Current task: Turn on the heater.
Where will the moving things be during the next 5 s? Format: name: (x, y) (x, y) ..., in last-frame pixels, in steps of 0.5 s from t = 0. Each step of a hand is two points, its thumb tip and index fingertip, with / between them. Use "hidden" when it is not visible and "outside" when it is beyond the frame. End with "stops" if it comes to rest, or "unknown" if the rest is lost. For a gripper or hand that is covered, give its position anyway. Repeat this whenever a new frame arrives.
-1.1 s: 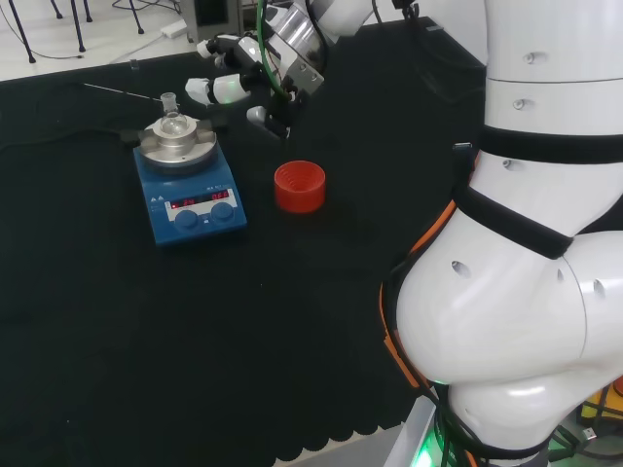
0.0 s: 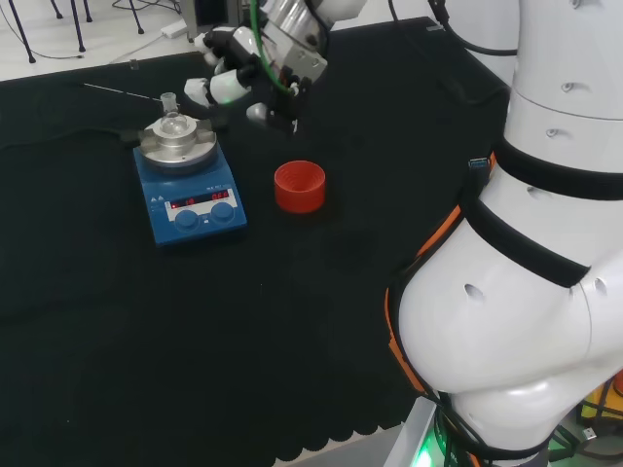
five-fingered robot hand: (192, 90)/(201, 43) (214, 102)/(200, 55) (220, 106)/(198, 64) (216, 112)/(184, 78) (214, 124)/(176, 96) (221, 136)/(179, 117) (226, 147)/(186, 131) (230, 161)/(189, 144) (233, 174)/(191, 158) (237, 188)/(193, 172) (224, 194)/(183, 181)

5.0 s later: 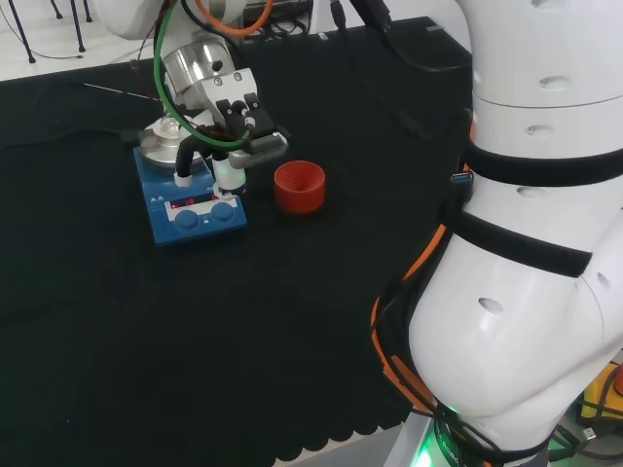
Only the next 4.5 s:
five-fingered robot hand: (224, 194)/(183, 181) (220, 200)/(178, 189) (211, 206)/(171, 195) (217, 211)/(177, 202) (217, 210)/(179, 202) (220, 212)/(185, 205) (222, 214)/(189, 207) stops

